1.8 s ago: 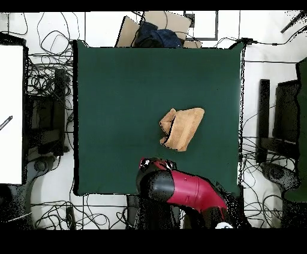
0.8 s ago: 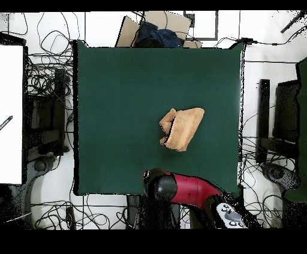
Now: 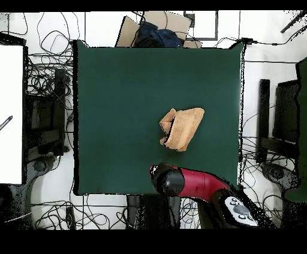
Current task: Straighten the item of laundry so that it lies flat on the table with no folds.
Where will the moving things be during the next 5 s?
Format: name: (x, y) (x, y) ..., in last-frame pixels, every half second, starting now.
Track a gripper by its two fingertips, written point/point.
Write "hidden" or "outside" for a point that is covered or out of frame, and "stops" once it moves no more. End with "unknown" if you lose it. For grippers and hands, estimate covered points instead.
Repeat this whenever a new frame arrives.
gripper: (158, 169)/(167, 169) (161, 162)/(170, 162) (162, 154)/(171, 154) (161, 149)/(170, 149) (160, 148)/(168, 148) (159, 147)/(168, 147) (160, 146)/(169, 146) (158, 144)/(168, 144) (156, 140)/(166, 140) (157, 136)/(166, 136) (160, 132)/(170, 131)

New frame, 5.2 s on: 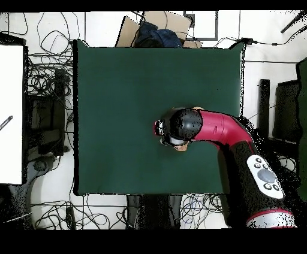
gripper: (161, 130)/(171, 129) (163, 131)/(172, 131) (159, 134)/(168, 134) (160, 135)/(169, 135) (164, 136)/(174, 135) (164, 133)/(174, 132) (164, 132)/(173, 130) (163, 132)/(172, 131) (159, 135)/(168, 134) stops

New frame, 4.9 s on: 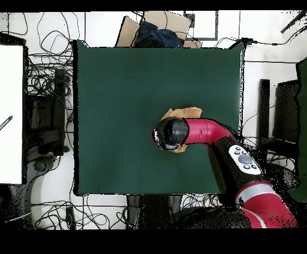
gripper: (158, 136)/(166, 135) (157, 136)/(166, 134) (157, 136)/(166, 134) (162, 135)/(162, 135) (162, 135)/(162, 135) (164, 133)/(164, 133) (160, 134)/(168, 132) (160, 137)/(169, 135) (164, 140)/(173, 138) (163, 140)/(172, 138) (158, 139)/(167, 137)

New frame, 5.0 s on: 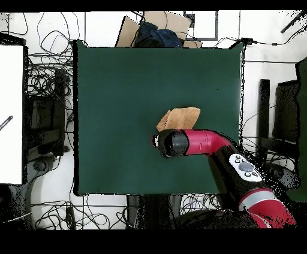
tan towel: (177, 129) (179, 130) (180, 131) (181, 132) (181, 133) (180, 136) (176, 144) (181, 161) (187, 173) (195, 174) (189, 169)
gripper: (158, 139)/(167, 138) (162, 140)/(171, 138) (165, 142)/(174, 140) (172, 143)/(172, 143) (173, 144)/(173, 144) (174, 150)/(174, 150) (178, 156)/(178, 156) (188, 169)/(188, 169) (196, 182)/(196, 182) (206, 185)/(206, 185) (201, 181)/(201, 181)

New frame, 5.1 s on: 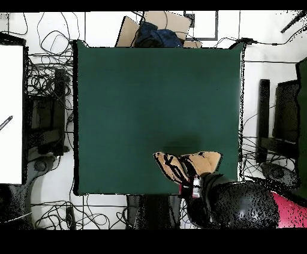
tan towel: (189, 169) (186, 160) (186, 149) (180, 145) (179, 145) (178, 143) (176, 143) (173, 142) (170, 141) (169, 139) (167, 139)
gripper: (201, 181)/(201, 181) (197, 170)/(197, 170) (196, 158)/(196, 158) (187, 151)/(187, 151) (184, 152)/(184, 152) (180, 152)/(180, 152) (175, 152)/(175, 152) (166, 149)/(166, 149) (161, 149)/(161, 149) (152, 149)/(163, 147) (151, 146)/(162, 144)

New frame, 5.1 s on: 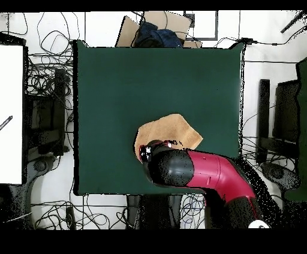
gripper: (151, 146)/(162, 144) (153, 146)/(163, 144) (157, 154)/(167, 151) (161, 157)/(171, 155) (168, 156)/(177, 154) (168, 156)/(177, 154) (169, 154)/(178, 152) (174, 147)/(183, 145) (179, 141)/(189, 140) (183, 137)/(193, 135) (186, 137)/(195, 135)

